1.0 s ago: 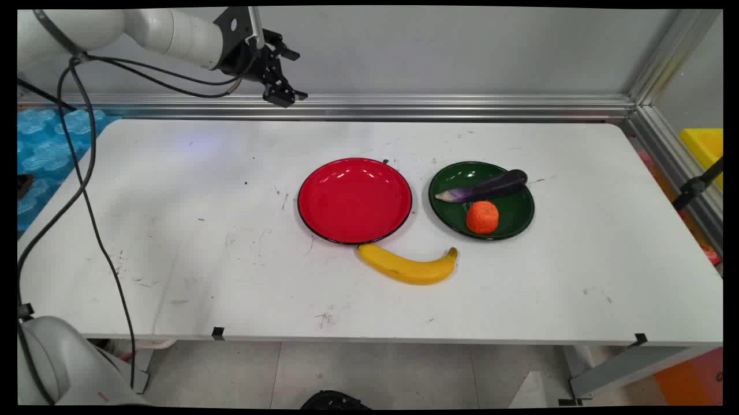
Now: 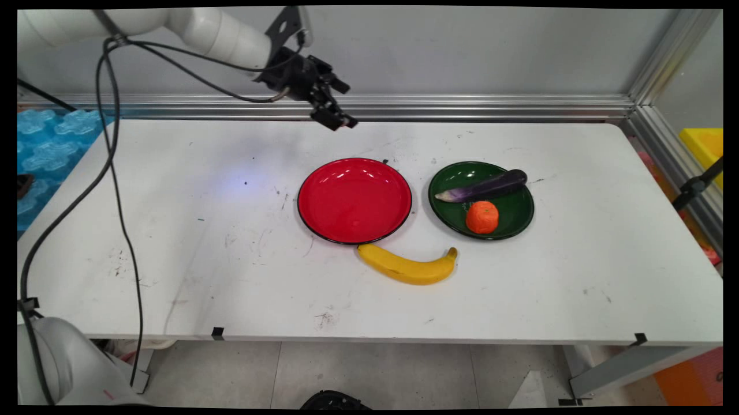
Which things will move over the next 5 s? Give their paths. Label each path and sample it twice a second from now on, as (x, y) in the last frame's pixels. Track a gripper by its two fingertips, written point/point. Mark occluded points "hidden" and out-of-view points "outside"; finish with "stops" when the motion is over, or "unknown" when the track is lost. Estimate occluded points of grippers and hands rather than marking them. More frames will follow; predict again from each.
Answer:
purple eggplant: (485, 187) (485, 187) (485, 187) (485, 187) (485, 187) (485, 187) (485, 187) (485, 188) (487, 185) (485, 168) (454, 151)
black robot gripper: (356, 123)/(349, 89) (411, 129)/(403, 94) (464, 144)/(453, 110) (483, 164)/(474, 128) (495, 179)/(487, 142) (498, 188)/(490, 154) (495, 194)/(494, 164) (492, 198)/(498, 174) (493, 194)/(501, 175) (491, 175)/(497, 158) (461, 158)/(466, 141)

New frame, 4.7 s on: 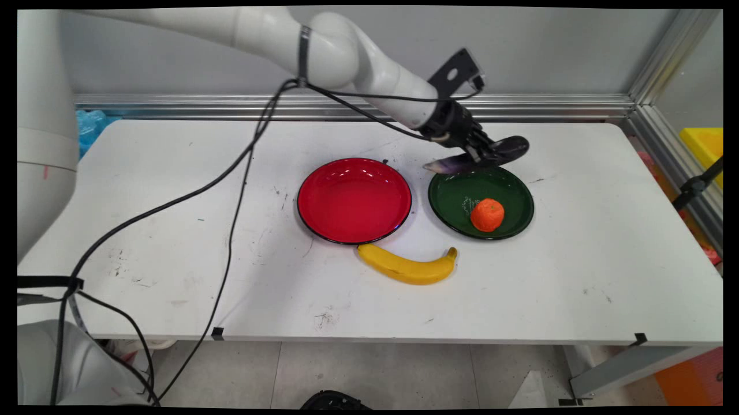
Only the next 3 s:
purple eggplant: (480, 157) (431, 146) (392, 156) (356, 168) (349, 177) (350, 183) (352, 187)
black robot gripper: (487, 165)/(493, 148) (439, 152)/(442, 136) (399, 162)/(404, 146) (362, 174)/(369, 159) (354, 184)/(362, 169) (353, 189)/(364, 175) (355, 192)/(370, 178)

